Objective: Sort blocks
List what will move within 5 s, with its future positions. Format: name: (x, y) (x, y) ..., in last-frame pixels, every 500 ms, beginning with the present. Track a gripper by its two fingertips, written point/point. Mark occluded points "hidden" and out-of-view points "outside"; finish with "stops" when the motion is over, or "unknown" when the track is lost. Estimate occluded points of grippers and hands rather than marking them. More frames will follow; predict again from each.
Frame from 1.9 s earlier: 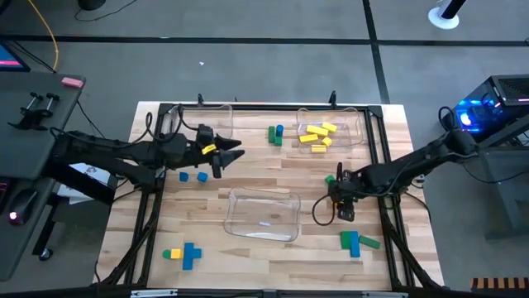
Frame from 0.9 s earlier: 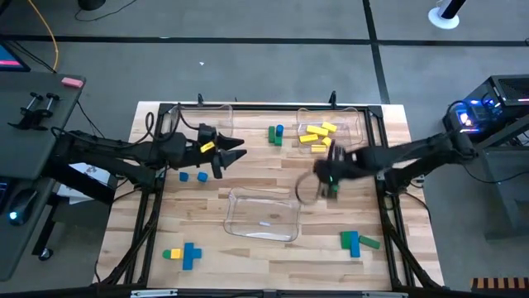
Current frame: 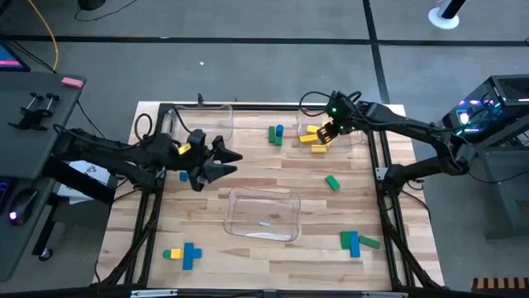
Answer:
yellow block: (176, 253) hidden hidden hidden hidden hidden hidden (193, 231) (243, 157) (299, 140) (309, 132)
robot's left gripper: (243, 157)/(237, 166) (234, 158)/(231, 169) (185, 245)/(183, 257) (175, 249)/(174, 261) (178, 249)/(176, 260) (176, 248)/(175, 259) (177, 249)/(176, 260) (183, 228)/(183, 234) (246, 147)/(247, 152) (304, 132)/(305, 137) (309, 112)/(313, 125)
robot's right gripper: (326, 130)/(332, 126) (316, 133)/(327, 127) (312, 141)/(321, 134) (312, 140)/(322, 134) (312, 140)/(322, 134) (312, 140)/(322, 134) (312, 140)/(322, 134) (313, 137)/(322, 131) (328, 121)/(335, 117) (324, 114)/(332, 111) (323, 112)/(331, 109)

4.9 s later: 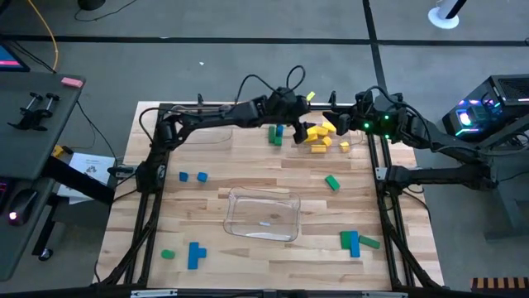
robot's left gripper: (310, 113)/(315, 125) (274, 136)/(276, 149) (210, 172)/(208, 186) (206, 166)/(206, 179) (204, 170)/(199, 181) (204, 173)/(199, 184) (205, 177)/(204, 181) (224, 127)/(225, 132) (193, 118)/(201, 124) (195, 122)/(209, 127) (177, 159)/(191, 165)
robot's right gripper: (323, 112)/(331, 109) (323, 113)/(331, 109) (324, 116)/(332, 111) (321, 117)/(329, 113) (317, 119)/(326, 115) stops

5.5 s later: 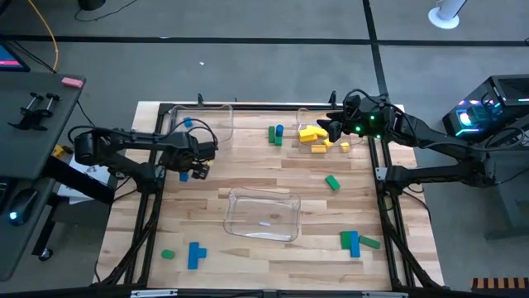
blue cube: (184, 176) (186, 177) hidden hidden hidden hidden (211, 135) stops
blue cube: (203, 252) (203, 252) (203, 252) (203, 252) (203, 252) (203, 252) (203, 252) hidden hidden (207, 191) (206, 174)
robot's left gripper: (177, 171)/(191, 176) (183, 176)/(196, 179) (194, 178)/(199, 179) (209, 111)/(214, 112) (205, 115)/(216, 119) (229, 158)/(233, 168) (204, 226)/(202, 242) (205, 245)/(202, 261) (204, 246)/(202, 260) (206, 212)/(206, 217) (198, 123)/(203, 127)
robot's right gripper: (317, 121)/(326, 115) (317, 121)/(326, 116) (317, 121)/(326, 116) (318, 122)/(327, 117) (321, 128)/(330, 123) (319, 134)/(327, 128) (318, 136)/(327, 129) (318, 136)/(327, 130) (318, 136)/(327, 130) (318, 135)/(327, 129) (312, 122)/(320, 118)

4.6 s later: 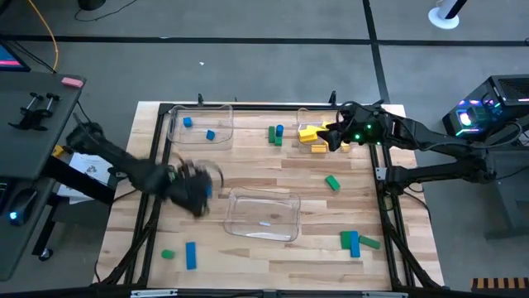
blue cube: (207, 191) (206, 170) (205, 148) (204, 140) stops
long blue block: (191, 255) (191, 255) (191, 255) (191, 255) hidden hidden hidden (199, 123) (214, 126) (223, 129) (223, 129)
clear plastic container: (263, 214) (263, 214) (263, 214) (263, 214) (263, 214) (263, 214) (276, 204) (285, 197) stops
robot's left gripper: (209, 186)/(211, 192) (196, 122)/(202, 126) (206, 137)/(215, 142) (183, 241)/(194, 246) (184, 257)/(197, 259) (189, 257)/(201, 259) (210, 181)/(213, 182) (194, 110)/(198, 111) (207, 116)/(215, 119) (200, 110)/(202, 115) (209, 126)/(211, 130)
robot's right gripper: (317, 132)/(325, 127) (310, 123)/(318, 119) (303, 128)/(311, 123) (305, 136)/(313, 130) (305, 136)/(313, 130) (305, 138)/(313, 131) (302, 136)/(308, 128) (307, 138)/(312, 130) (300, 141)/(308, 137) (296, 162)/(296, 162) (291, 171)/(291, 171)

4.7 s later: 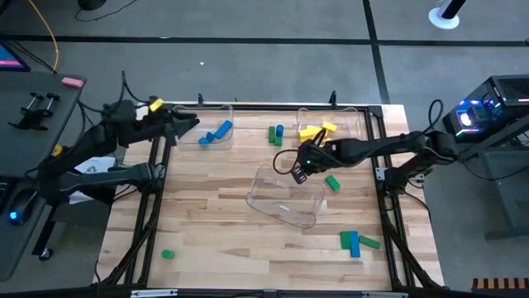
clear plastic container: (285, 197) (283, 202) (281, 206) (279, 211) stops
robot's left gripper: (198, 115)/(201, 119) (210, 127)/(210, 132) (208, 125)/(206, 131) (209, 126)/(206, 131) (209, 128)/(206, 134) (210, 131)/(208, 136) (210, 131)/(208, 136) (210, 131)/(208, 136) (210, 131)/(208, 136) (210, 131)/(208, 136) (212, 126)/(211, 130)
robot's right gripper: (300, 166)/(300, 166) (286, 172)/(286, 172) (274, 177)/(274, 177) (269, 185)/(269, 185) (268, 181)/(268, 181) (323, 205)/(323, 205) (359, 254)/(359, 254) (351, 256)/(364, 254) (348, 257)/(362, 255) (365, 247)/(371, 244) (297, 178)/(301, 175)

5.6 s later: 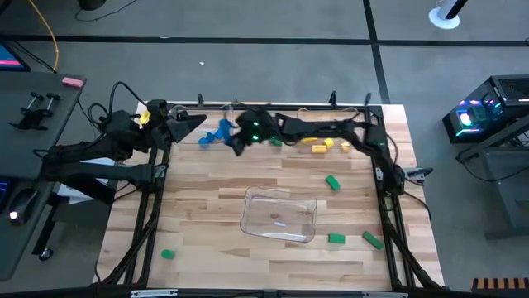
long blue block: (226, 132) (211, 130) (207, 131) stops
blue cylinder: hidden (279, 130) (279, 130) (279, 130) (279, 130) hidden hidden hidden (215, 123) stops
robot's left gripper: (207, 116)/(202, 119) (207, 116)/(203, 119) (208, 117)/(204, 120) (214, 118)/(210, 122) (215, 119)/(212, 123) (216, 119)/(212, 123) (215, 119)/(212, 123) (216, 119)/(212, 123) (217, 134)/(212, 138) (206, 239)/(209, 246) (169, 242)/(171, 253)
robot's right gripper: (226, 142)/(229, 139) (209, 131)/(218, 125) (262, 108)/(276, 99) (274, 134)/(285, 121) (275, 133)/(284, 123) (278, 133)/(283, 127) (266, 119)/(271, 115) (223, 125)/(227, 121) (222, 103)/(232, 97) (263, 78)/(273, 68) (270, 85)/(281, 75)

